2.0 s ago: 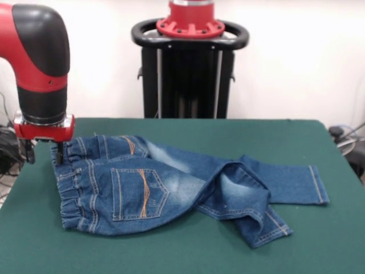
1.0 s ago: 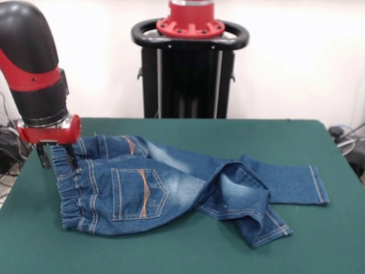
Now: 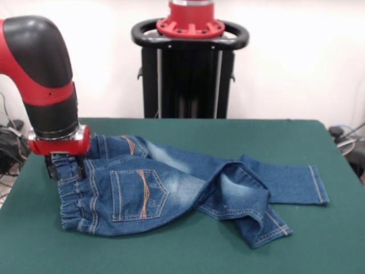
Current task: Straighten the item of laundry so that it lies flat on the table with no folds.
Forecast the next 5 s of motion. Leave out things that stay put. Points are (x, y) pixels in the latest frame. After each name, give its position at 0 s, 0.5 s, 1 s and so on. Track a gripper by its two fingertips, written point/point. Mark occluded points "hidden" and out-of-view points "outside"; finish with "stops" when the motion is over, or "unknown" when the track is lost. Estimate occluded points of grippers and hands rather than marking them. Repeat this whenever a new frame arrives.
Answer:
blue denim jeans: (176, 188) (176, 188) (176, 187) (177, 187) (177, 187) (177, 187) (177, 187) (175, 186) (169, 185) (159, 184) (147, 184)
gripper: (80, 177)/(61, 177) (75, 183)/(55, 184) (79, 185)/(61, 186) (79, 186)/(62, 186) (79, 186)/(62, 186) (75, 187)/(74, 187) (75, 187)/(74, 187) (73, 182)/(73, 182) (61, 169)/(61, 169) (43, 161)/(43, 161) (24, 158)/(24, 158)

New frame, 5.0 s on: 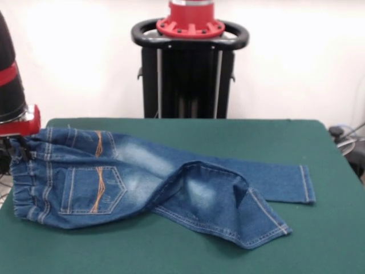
blue denim jeans: (147, 184) (136, 184) (132, 184) (132, 184) (132, 187) stops
gripper: (24, 158)/(24, 158) (6, 156)/(6, 156) (2, 155)/(1, 155) (3, 156)/(2, 156) (14, 154)/outside (13, 153)/outside (33, 141)/(10, 145) (77, 138)/(55, 143) (126, 158)/(105, 159) (167, 161)/(146, 160) (197, 161)/(177, 161)

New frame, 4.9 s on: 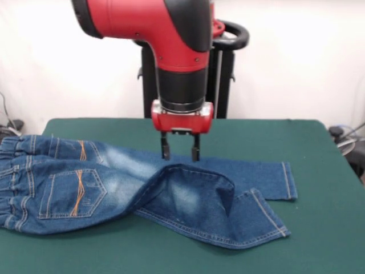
gripper: (188, 158)/(168, 157) (206, 166)/(186, 165) (203, 153)/(184, 151) (192, 149)/(174, 147) (183, 147)/(165, 145) (171, 152)/(153, 153) (189, 171)/(173, 177) (210, 167)/(196, 176) (218, 164)/(204, 173) (221, 168)/(209, 177) (223, 169)/(212, 178)

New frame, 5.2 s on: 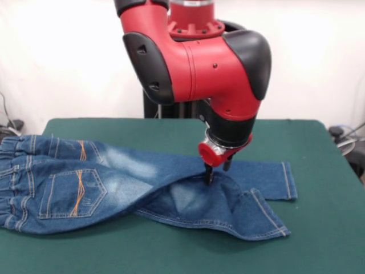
gripper: (225, 169)/(213, 178) (221, 174)/(220, 174) (222, 176)/(222, 176) (226, 186)/(226, 186) (230, 201)/(230, 201) (237, 195)/(237, 195) (240, 183)/(240, 183) (250, 173)/(237, 184) (252, 175)/(238, 186) (258, 183)/(243, 193) (266, 182)/(251, 191)

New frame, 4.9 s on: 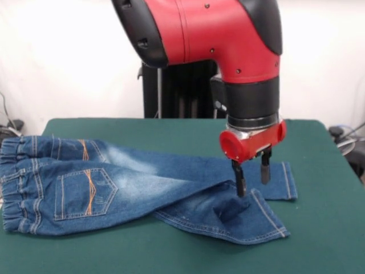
gripper: (264, 182)/(249, 192) (271, 185)/(271, 185) (286, 186)/(286, 186) (276, 192)/(276, 192) (255, 204)/(255, 204) (241, 214)/(241, 214) (238, 218)/(238, 218) (238, 219)/(238, 219) (238, 221)/(238, 221) (239, 223)/(239, 223) (254, 238)/(254, 238)

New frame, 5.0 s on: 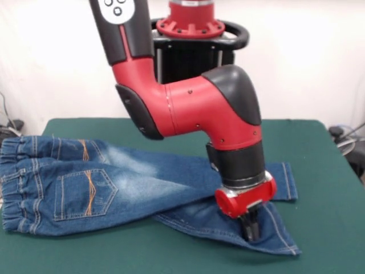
gripper: (259, 241)/(259, 241) (295, 246)/(295, 246) (300, 247)/(300, 247) (301, 248)/(301, 248) (307, 238)/(307, 238) (313, 212)/(313, 212) (315, 200)/(315, 200) (313, 176)/(313, 176) (301, 168)/(301, 168) (296, 162)/(296, 162) (312, 155)/(312, 155)

